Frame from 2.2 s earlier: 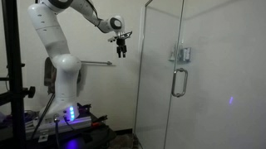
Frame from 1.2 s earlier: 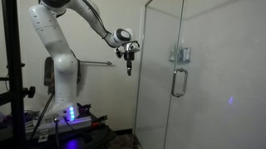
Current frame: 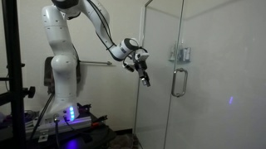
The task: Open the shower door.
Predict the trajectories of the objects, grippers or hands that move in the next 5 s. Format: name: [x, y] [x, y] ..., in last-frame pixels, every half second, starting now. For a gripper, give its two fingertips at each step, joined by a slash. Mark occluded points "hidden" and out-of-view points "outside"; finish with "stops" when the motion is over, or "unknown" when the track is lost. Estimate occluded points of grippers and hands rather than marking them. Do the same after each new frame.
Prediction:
gripper: [146, 85]/[149, 86] [156, 81]/[154, 83] [161, 76]/[160, 79] [166, 76]/[161, 78] [168, 77]/[163, 78] [175, 79]/[171, 81] [172, 80]/[168, 81] [171, 79]/[166, 80] [173, 79]/[169, 81] stops

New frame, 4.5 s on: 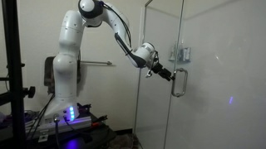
gripper: [173, 80]/[169, 81] [174, 80]/[170, 81] [176, 78]/[172, 80] [177, 78]/[173, 79] [180, 76]/[176, 78] [176, 80]/[174, 80] [175, 80]/[173, 80] [167, 86]/[166, 86] [161, 90]/[157, 90] [172, 78]/[167, 79] [174, 81]/[169, 81]

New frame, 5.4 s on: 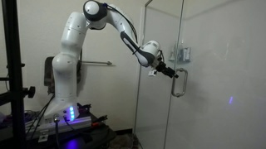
glass shower door with metal handle: [219, 75] [219, 75] [219, 75] [219, 75] [219, 75] [218, 76] [217, 76] [214, 76] [210, 76] [208, 77] [205, 77]
gripper: [177, 77]/[171, 78] [179, 78]/[173, 79] [180, 78]/[174, 79] [180, 79]/[175, 80] [180, 80]/[178, 81] [178, 81]/[177, 81] [176, 81]/[175, 81] [169, 82]/[168, 82] [160, 83]/[159, 83] [154, 84]/[153, 84] [148, 86]/[148, 85]

